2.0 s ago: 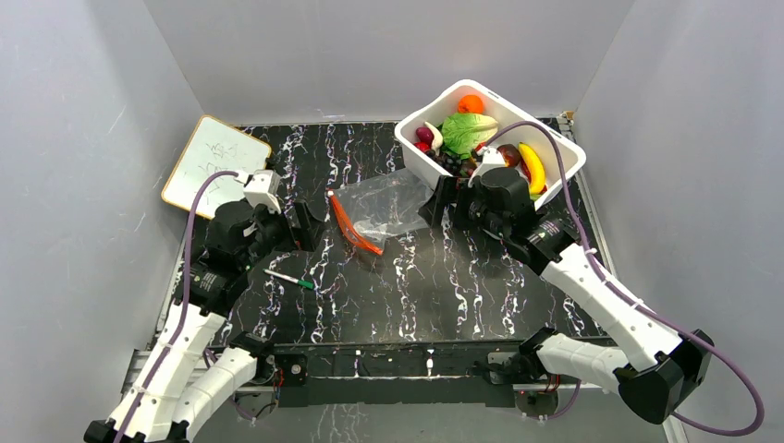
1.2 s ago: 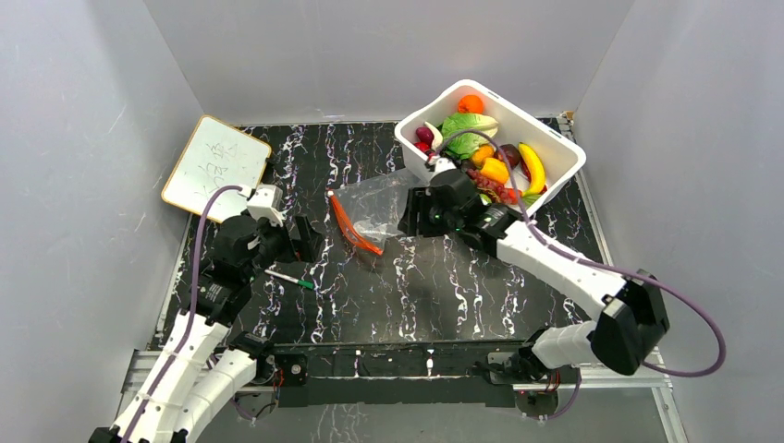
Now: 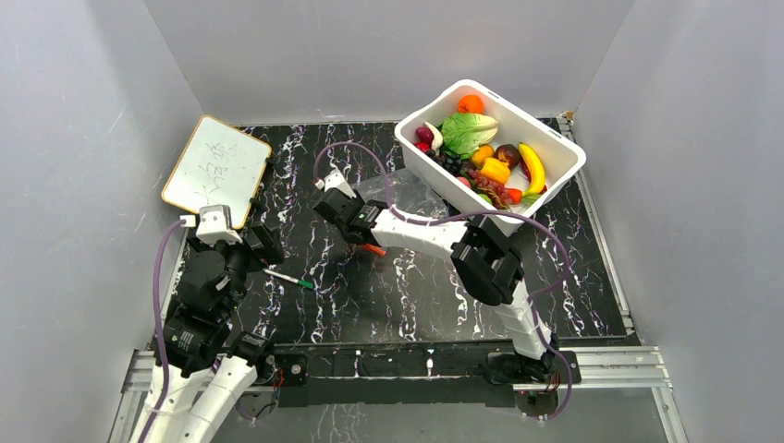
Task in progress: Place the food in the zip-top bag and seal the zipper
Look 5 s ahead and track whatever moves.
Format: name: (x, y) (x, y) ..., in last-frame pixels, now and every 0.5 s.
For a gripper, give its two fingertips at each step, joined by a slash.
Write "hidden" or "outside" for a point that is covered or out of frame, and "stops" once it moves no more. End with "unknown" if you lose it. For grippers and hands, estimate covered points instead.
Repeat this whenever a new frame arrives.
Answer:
clear zip-top bag with orange zipper: (383, 209) (383, 210) (360, 220) (350, 228) (343, 232) (346, 230) (340, 220) (333, 208) (341, 218) (348, 227) (350, 229)
robot's left gripper: (236, 232)/(277, 226) (249, 236)/(287, 228) (285, 236)/(317, 228) (304, 224)/(324, 216) (316, 223)/(340, 209) (315, 217)/(337, 206) (322, 209)/(323, 208) (322, 199)/(323, 199) (319, 206)/(320, 206) (323, 207)/(324, 208) (323, 217)/(324, 217)
robot's right gripper: (355, 226)/(365, 219) (363, 220)/(365, 219) (352, 221)/(355, 220) (345, 218)/(347, 218) (347, 220)/(349, 220) (349, 217)/(351, 218) (348, 218)/(351, 218) (346, 211)/(363, 212) (370, 229)/(382, 230) (362, 223)/(387, 222) (379, 182)/(409, 176)

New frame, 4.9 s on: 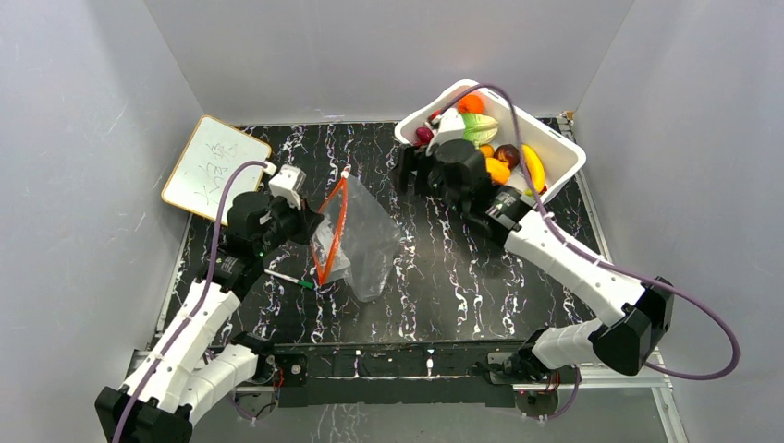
clear zip-top bag with orange zipper: (355, 235) (326, 203) (331, 223) stops
robot's left gripper: (321, 214)/(322, 214) (309, 188)/(310, 188) (320, 215)/(321, 215) (322, 221)/(323, 222) stops
robot's right gripper: (391, 172)/(422, 166) (456, 139)/(484, 138) (481, 140)/(504, 135) (484, 165)/(501, 158) (488, 164)/(502, 157) (492, 164)/(503, 158) (505, 156)/(517, 150) (491, 167)/(518, 156) (494, 172)/(514, 165) (505, 163)/(511, 161) (502, 156)/(509, 154)

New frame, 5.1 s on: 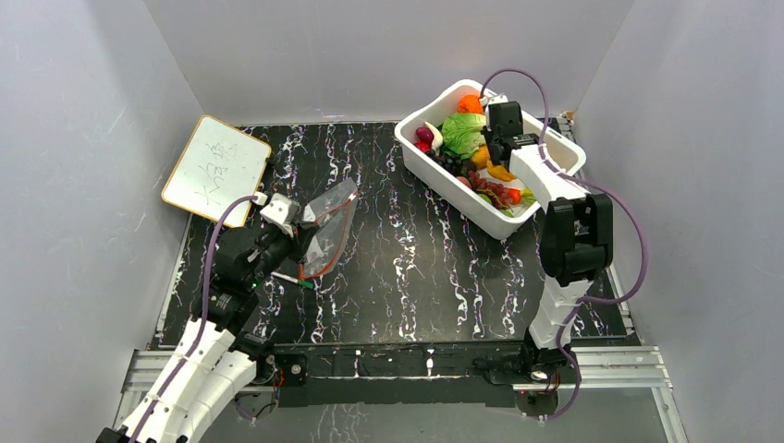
clear zip-top bag with orange zipper: (328, 226) (328, 220) (351, 213) (349, 213) (352, 218) (351, 221) (347, 219) (348, 221) (350, 227) (350, 215) (357, 215)
yellow bell pepper: (501, 169) (486, 149) (440, 155) (390, 174) (355, 195) (360, 214) (363, 223) (355, 230) (337, 253) (338, 247) (346, 236)
robot's left gripper: (317, 223)/(318, 224) (320, 212)/(321, 212) (328, 197)/(329, 197) (335, 201)/(335, 201) (339, 203)/(340, 203) (341, 204)/(342, 204) (349, 204)/(350, 204) (346, 211)/(346, 211) (340, 205)/(341, 205) (345, 186)/(346, 187) (346, 200)/(347, 201)
robot's right gripper: (502, 156)/(509, 154) (491, 132)/(499, 130) (441, 147)/(448, 144) (391, 169)/(397, 164) (364, 188)/(368, 183) (369, 210)/(374, 206) (369, 216)/(374, 210) (363, 222)/(374, 211) (356, 207)/(374, 196) (403, 130)/(425, 124) (456, 136)/(478, 134)

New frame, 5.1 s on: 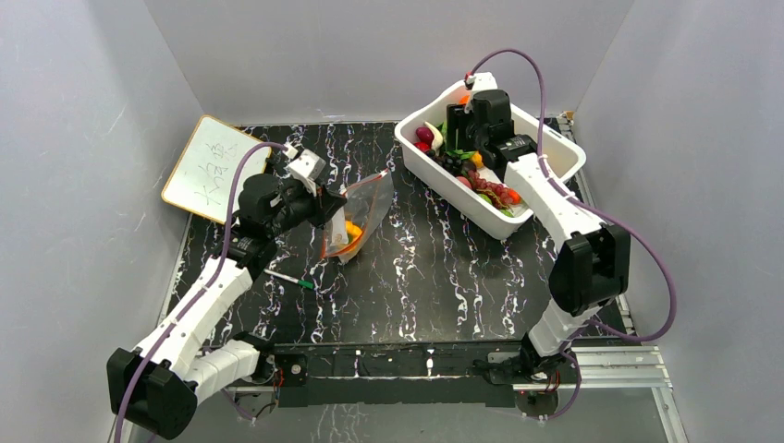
clear zip-top bag with orange zipper: (358, 215) (358, 225) (358, 226) (358, 226) (358, 226) (358, 227) (358, 228) (358, 226) (351, 203) (347, 193) (350, 203)
yellow bell pepper: (348, 234) (349, 239) (349, 240) (349, 240) (349, 240) (349, 240) (349, 240) (349, 238) (342, 225) (340, 219) (346, 226)
dark red apple: hidden hidden hidden hidden hidden hidden (484, 149) (443, 150) (409, 176) (377, 202) (360, 208)
yellow banana: hidden hidden (533, 168) (533, 168) (527, 171) (522, 175) hidden hidden hidden (516, 174) (516, 174)
robot's left gripper: (346, 198)/(346, 198) (345, 212)/(346, 212) (348, 216)/(348, 216) (348, 216)/(348, 216) (348, 216)/(348, 216) (346, 216)/(347, 217) (344, 216)/(345, 216) (343, 216)/(344, 217) (340, 206)/(341, 206) (329, 164)/(330, 165) (336, 182)/(337, 182)
robot's right gripper: (448, 136)/(471, 133) (488, 151)/(512, 150) (494, 154)/(523, 155) (494, 152)/(523, 153) (498, 153)/(522, 153) (499, 156)/(523, 156) (495, 143)/(521, 144) (459, 144)/(485, 142) (423, 156)/(448, 150) (395, 191)/(412, 184) (364, 206)/(379, 202)

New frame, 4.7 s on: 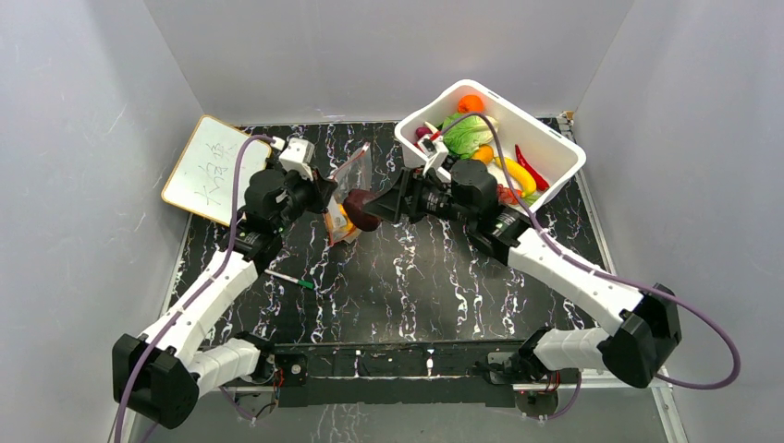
clear zip-top bag with orange zipper: (348, 197) (351, 209) (361, 212) (361, 211) (359, 212) (357, 215) (353, 220) (355, 228) stops
yellow bell pepper: (342, 220) (349, 231) (346, 235) (345, 235) (343, 235) (343, 234) (342, 229) (344, 234) stops
dark red apple: (361, 209) (359, 207) (364, 210) (366, 208) (360, 234) (355, 239) (342, 240) (345, 246) stops
robot's left gripper: (336, 182)/(337, 182) (340, 188)/(341, 188) (347, 191)/(348, 192) (348, 194)/(348, 194) (347, 194)/(348, 194) (341, 194)/(342, 195) (338, 201)/(339, 201) (338, 212)/(339, 212) stops
robot's right gripper: (364, 206)/(380, 202) (361, 202)/(379, 202) (364, 205)/(384, 208) (363, 201)/(384, 204) (362, 202)/(389, 202) (364, 203)/(390, 193) (404, 159)/(432, 150) (465, 154)/(487, 152) (495, 158)/(514, 155) (511, 157)/(523, 154) (514, 156)/(524, 153)

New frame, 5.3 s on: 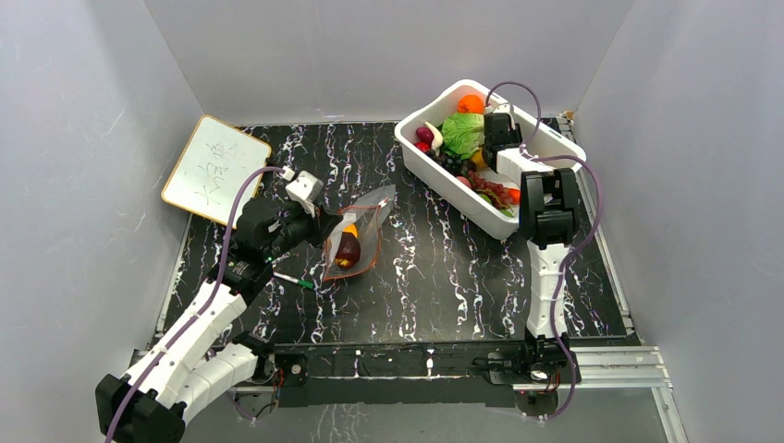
dark red apple: (348, 251) (347, 250) (347, 248) (347, 248) (347, 247) (348, 252) (349, 254) (350, 261) (356, 253) (361, 246) (365, 241)
red chili pepper: hidden hidden hidden hidden (424, 175) (409, 199) (370, 229) (363, 225) (360, 225) stops
robot's right gripper: (517, 156)/(525, 154) (521, 155)/(525, 154) (518, 150)/(522, 149) (495, 130)/(500, 129) (456, 144)/(460, 141) (412, 185)/(414, 179) (387, 230)/(386, 223) (353, 249)/(351, 242) (362, 240)/(360, 234) (372, 232)/(371, 227) (366, 235)/(365, 217)

